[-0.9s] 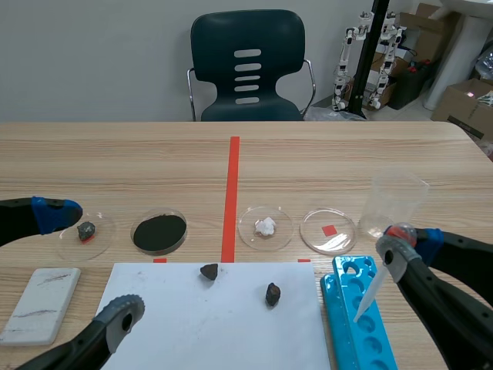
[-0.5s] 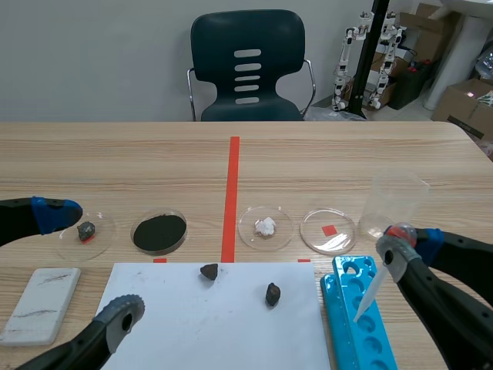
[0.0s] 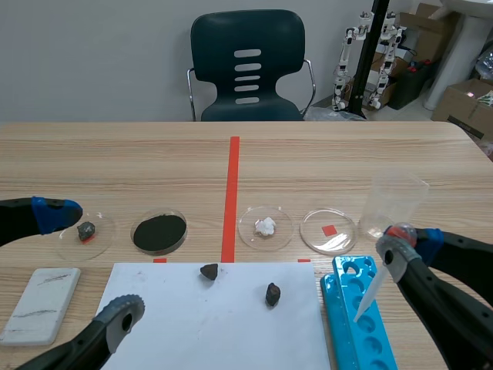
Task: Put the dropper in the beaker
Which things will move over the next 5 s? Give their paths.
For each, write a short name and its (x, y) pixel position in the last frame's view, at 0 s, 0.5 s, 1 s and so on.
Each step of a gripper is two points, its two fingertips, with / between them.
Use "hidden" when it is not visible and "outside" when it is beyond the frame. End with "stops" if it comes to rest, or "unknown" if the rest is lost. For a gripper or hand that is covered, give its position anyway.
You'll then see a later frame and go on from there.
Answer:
clear plastic dropper with red band: (383, 269) (380, 228) (458, 153) (465, 118) (442, 141) (420, 164) (398, 187) (391, 193) (386, 188) (383, 192) (381, 191)
robot's right gripper: (394, 247)/(396, 245) (386, 205)/(388, 203) (473, 120)/(476, 119) (482, 85)/(484, 85) (436, 99)/(438, 99) (411, 152)/(412, 151) (406, 160)/(408, 160) (396, 172)/(420, 165) (382, 178)/(452, 157) (409, 167)/(486, 146) (408, 167)/(485, 146)

